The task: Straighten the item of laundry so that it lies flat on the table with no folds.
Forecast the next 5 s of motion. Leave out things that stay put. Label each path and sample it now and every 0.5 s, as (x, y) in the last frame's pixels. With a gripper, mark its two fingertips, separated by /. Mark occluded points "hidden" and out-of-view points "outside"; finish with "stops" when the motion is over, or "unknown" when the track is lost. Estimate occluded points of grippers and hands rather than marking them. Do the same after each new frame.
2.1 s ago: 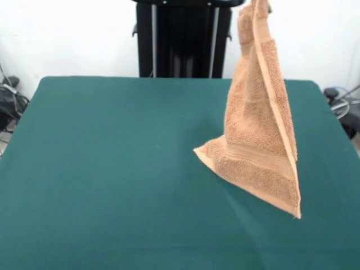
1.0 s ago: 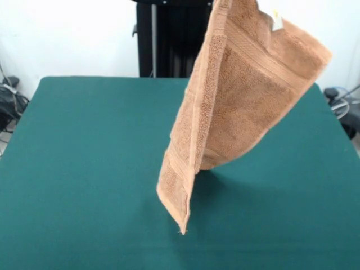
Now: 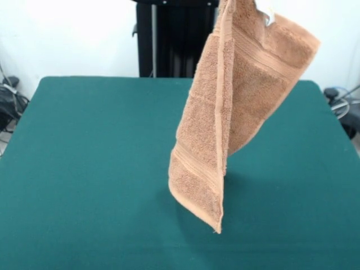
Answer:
orange towel: (232, 102) (234, 103) (232, 102) (233, 120) (232, 205) stops
gripper: outside outside outside outside outside outside outside outside (252, 13)/(223, 6) (241, 52)/(214, 44) (237, 76)/(211, 68)

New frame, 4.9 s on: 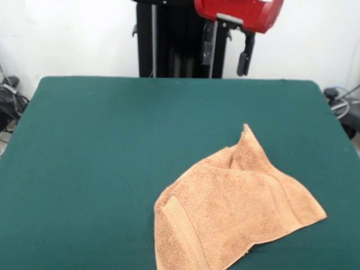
gripper: (238, 75)/(211, 67) (237, 90)/(211, 81) (255, 105)/(229, 97) (263, 115)/(238, 108) (239, 134)/(215, 126) (237, 148)/(213, 141) (253, 150)/(229, 143) (249, 153)/(224, 146) (262, 161)/(236, 156) (282, 149)/(255, 145) (292, 144)/(264, 140)

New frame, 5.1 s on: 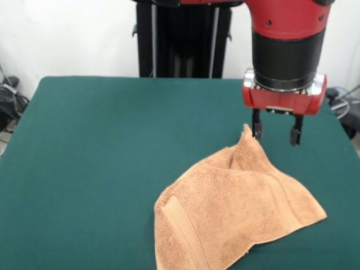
gripper: (292, 145)/(264, 141) (289, 171)/(261, 166) (310, 173)/(282, 169) (289, 181)/(261, 176) (243, 156)/(217, 151) (245, 124)/(219, 119) (260, 120)/(234, 116) (266, 125)/(240, 122) (267, 138)/(242, 135) (265, 154)/(241, 151) (262, 155)/(245, 153)

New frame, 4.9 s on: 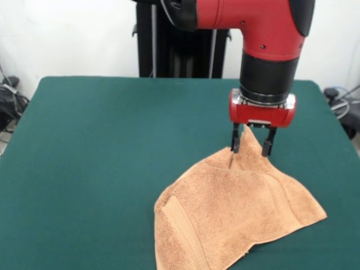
gripper: (263, 155)/(244, 153) (255, 154)/(255, 154) (255, 155)/(255, 155) (251, 155)/(251, 155) (232, 157)/(232, 157) (231, 151)/(231, 151) (229, 140)/(229, 140) (227, 134)/(227, 134) (227, 111)/(227, 111) (229, 98)/(229, 98) (246, 99)/(224, 97)

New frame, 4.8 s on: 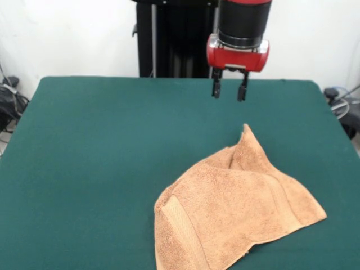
gripper: (232, 99)/(228, 98) (247, 99)/(226, 97) (249, 103)/(228, 101) (263, 112)/(242, 112) (275, 119)/(255, 119) (270, 126)/(251, 126) (258, 131)/(239, 131) (258, 133)/(239, 132) (259, 135)/(240, 134) (258, 145)/(239, 145) (255, 145)/(239, 145)

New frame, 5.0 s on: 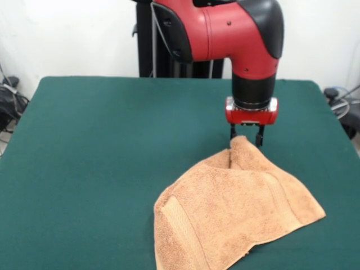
orange towel: (231, 205) (231, 206) (230, 206) (229, 207) (221, 186) (217, 162) (232, 138) (233, 133) (191, 113) (134, 89) (78, 79)
gripper: (253, 145)/(239, 145) (243, 145)/(242, 145) (243, 145)/(242, 145) (240, 142)/(240, 142) (225, 103)/(225, 103) (231, 48)/(231, 48) (240, 16)/(240, 16) (242, 14)/(242, 14) (226, 9)/(226, 9) outside outside

